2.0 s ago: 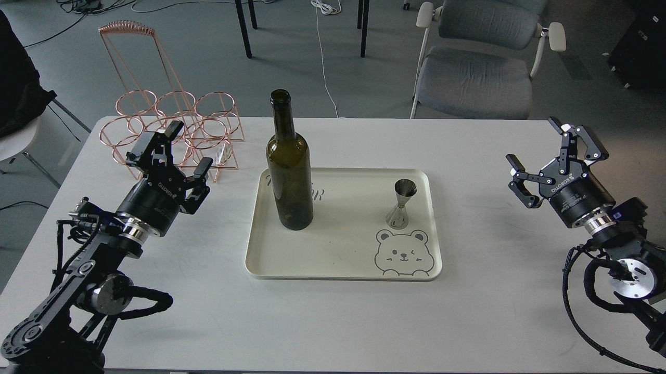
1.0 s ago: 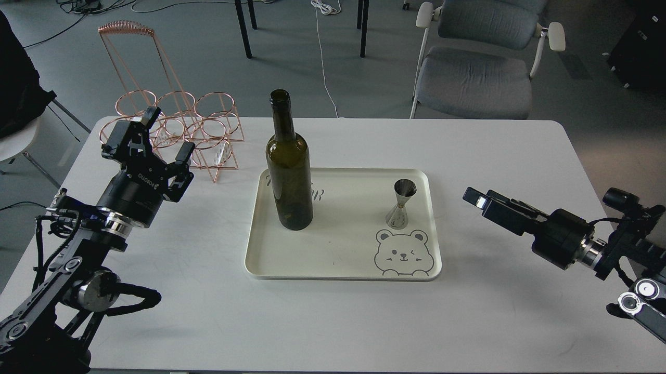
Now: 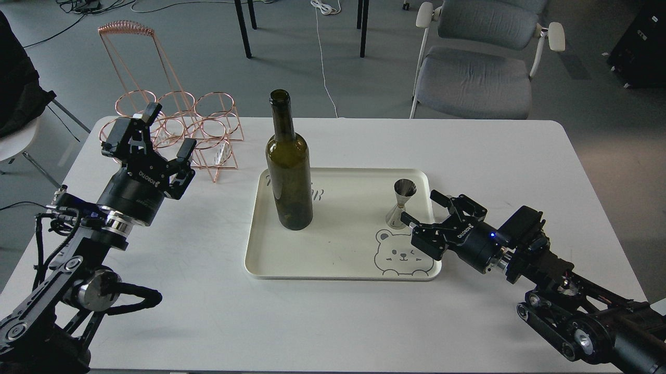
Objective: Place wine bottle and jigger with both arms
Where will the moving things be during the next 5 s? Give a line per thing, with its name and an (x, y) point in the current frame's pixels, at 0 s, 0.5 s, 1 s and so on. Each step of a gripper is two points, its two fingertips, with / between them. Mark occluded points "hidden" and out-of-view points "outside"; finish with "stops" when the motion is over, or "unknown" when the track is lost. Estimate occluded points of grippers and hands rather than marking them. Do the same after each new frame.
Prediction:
steel jigger: (401, 204) (401, 204) (401, 203) (453, 193) (518, 182) (524, 201) stops
robot's left gripper: (156, 104)/(190, 136) (156, 104)/(190, 136) (155, 103)/(190, 135) (153, 99)/(188, 132) (154, 97)/(189, 129) (155, 93)/(190, 126) (155, 93)/(191, 126) (155, 93)/(191, 126) (154, 90)/(190, 123) (152, 85)/(188, 119) (201, 102)/(206, 120)
robot's right gripper: (401, 216)/(428, 197) (389, 206)/(408, 193) (394, 198)/(402, 192) (418, 168)/(425, 163) (516, 167)/(525, 165) (519, 194)/(528, 193) (511, 199)/(544, 194) (549, 231)/(584, 223) (547, 111)/(550, 133) (513, 39)/(481, 81) (486, 98)/(456, 134)

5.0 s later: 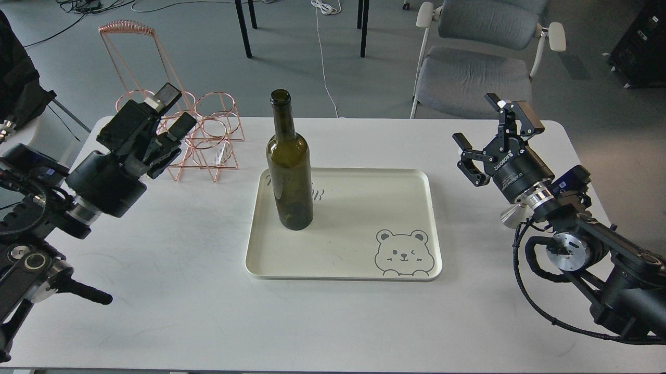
dark green wine bottle: (289, 168) (289, 168) (289, 168) (289, 168) (290, 168) (288, 154) (239, 71) (192, 68) (181, 70) (184, 73) (187, 76)
robot's left gripper: (193, 97)/(201, 118) (272, 148)/(243, 120) (289, 138)/(259, 109) (312, 127)/(284, 98) (311, 112)/(307, 109) (313, 91)/(311, 88) outside outside outside outside outside
robot's right gripper: (487, 97)/(456, 133) (484, 107)/(455, 143) (482, 108)/(454, 144) stops

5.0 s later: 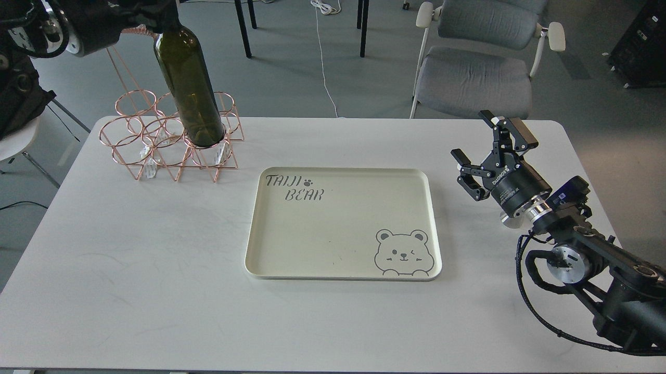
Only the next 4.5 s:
dark green wine bottle: (187, 76) (190, 87) (195, 99) (199, 107) (201, 110) (200, 112) (197, 116) stops
robot's left gripper: outside (186, 3)/(182, 2) (194, 25)/(190, 24) (198, 34)/(193, 32) (202, 39)/(193, 37) (207, 42)/(186, 36) (209, 29)/(172, 19) outside (240, 55)/(267, 94) (235, 110)/(262, 143)
robot's right gripper: (482, 112)/(455, 148) (482, 112)/(455, 148) (483, 115)/(456, 150) (483, 117)/(456, 152) (483, 117)/(456, 152) (483, 117)/(456, 152) (484, 115)/(457, 150) (494, 99)/(461, 133) (486, 104)/(453, 138) (471, 110)/(437, 142)

